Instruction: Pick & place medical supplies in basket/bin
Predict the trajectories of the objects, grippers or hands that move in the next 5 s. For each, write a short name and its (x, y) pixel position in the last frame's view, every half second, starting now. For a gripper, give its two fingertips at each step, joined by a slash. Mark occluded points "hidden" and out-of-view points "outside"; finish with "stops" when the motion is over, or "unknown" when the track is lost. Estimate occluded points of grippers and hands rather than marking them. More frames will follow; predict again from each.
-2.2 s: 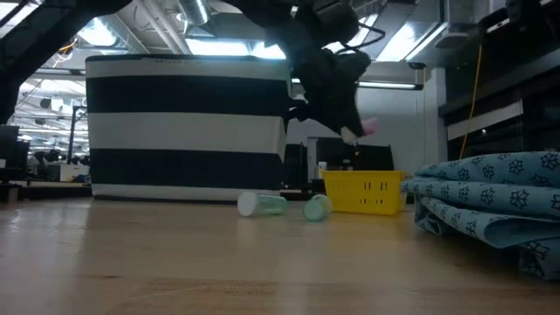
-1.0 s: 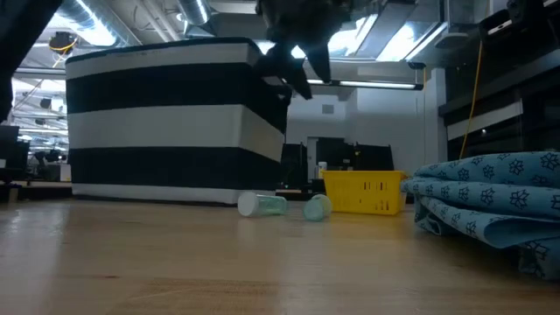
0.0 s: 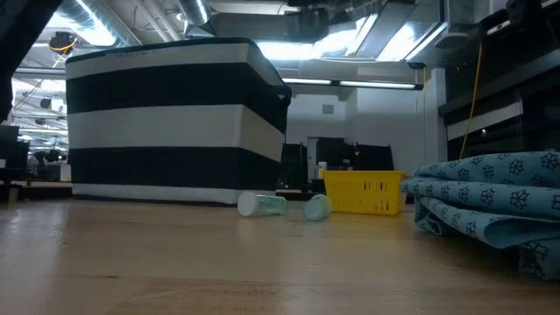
green pill bottle with white cap: (263, 205) (263, 205) (263, 205) (263, 205) (263, 205) (263, 205) (264, 205) (266, 206) (303, 164) (364, 94) (380, 132)
black and white striped fabric bin: (178, 123) (185, 123) (191, 125) stops
left gripper: (284, 57)/(302, 39) (257, 75)/(270, 65) (238, 92)/(249, 88) (257, 101)/(272, 99) (277, 135)/(296, 128) (264, 174)/(291, 176) (259, 196)/(280, 201) (259, 208)/(272, 213) (292, 169)/(310, 172) (348, 96)/(378, 94) (372, 114)/(394, 104)

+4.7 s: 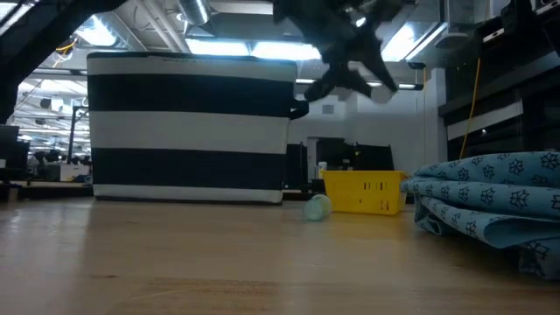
green pill bottle with white cap: (382, 93) (379, 159) (380, 183) stops
green pill bottle with white cap: (318, 207) (318, 207) (318, 207) (318, 207) (318, 207) (318, 207) (315, 207) (339, 183) (408, 82) (366, 130) hidden
left gripper: (372, 97)/(396, 91) (372, 125)/(392, 113) (376, 131)/(397, 113) (337, 139)/(363, 125) (301, 173)/(335, 166) (300, 204)/(336, 198) (301, 212)/(332, 210) (325, 187)/(355, 188) (402, 93)/(421, 77) (359, 133)/(377, 129) (366, 152)/(388, 141)

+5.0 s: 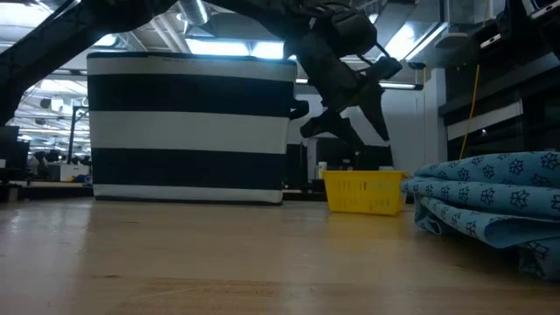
left gripper: (366, 152)/(388, 141) (386, 82)/(409, 55) (393, 60)/(423, 25) (405, 101)/(444, 70) (402, 101)/(438, 74) (408, 96)/(442, 70) (411, 94)/(444, 68) (406, 97)/(439, 72) (406, 102)/(443, 73) (419, 152)/(463, 115) (402, 200)/(461, 157)
right gripper: (475, 50)/(507, 41) (475, 50)/(507, 41) (481, 66)/(499, 35) (477, 83)/(481, 48) (481, 96)/(483, 57) (463, 75)/(464, 36) outside outside outside outside outside

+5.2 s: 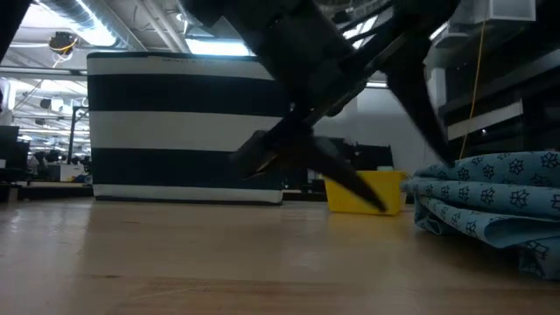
blue patterned hospital gown: (495, 207) (498, 205) (503, 199) (509, 188) (512, 188) (509, 178) (507, 175) (506, 177) (510, 180) (516, 183) (522, 187)
left gripper: (386, 211)/(454, 166) (442, 199)/(492, 147) (499, 232)/(551, 162) (516, 201)/(558, 136) (551, 153)/(558, 105) (542, 142)/(556, 98) (513, 159)/(546, 103) (494, 168)/(532, 116) (505, 171)/(536, 129) (524, 173)/(545, 143) (543, 175)/(554, 157)

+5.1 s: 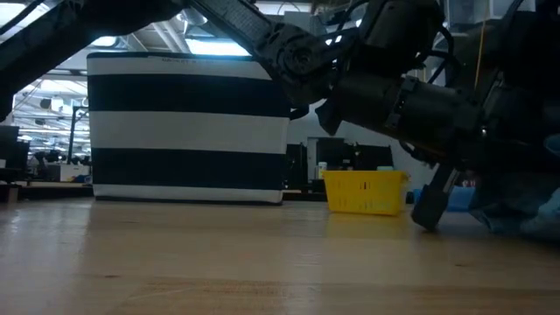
blue patterned hospital gown: (523, 187) (514, 156) (481, 123) (453, 119) (446, 144) (367, 81) (265, 28) (206, 12) (199, 35) (245, 54) hidden
left gripper: (547, 175)/(556, 159) (535, 98)/(543, 85) (499, 26)/(508, 14) (469, 13)/(478, 3) (459, 13)/(468, 3) outside outside outside outside (231, 65)/(246, 58) (228, 82)/(248, 78)
right gripper: (494, 179)/(499, 153) (473, 124)/(479, 108) (432, 57)/(441, 45) (411, 31)/(420, 22) outside outside outside outside outside outside outside

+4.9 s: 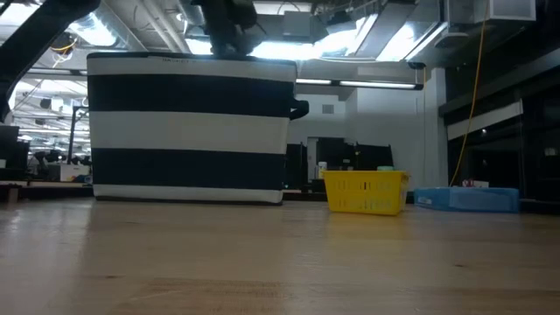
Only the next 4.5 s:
left gripper: (229, 79)/(249, 74) (223, 96)/(245, 92) (223, 89)/(252, 77) (203, 63)/(242, 56) outside outside outside outside outside outside

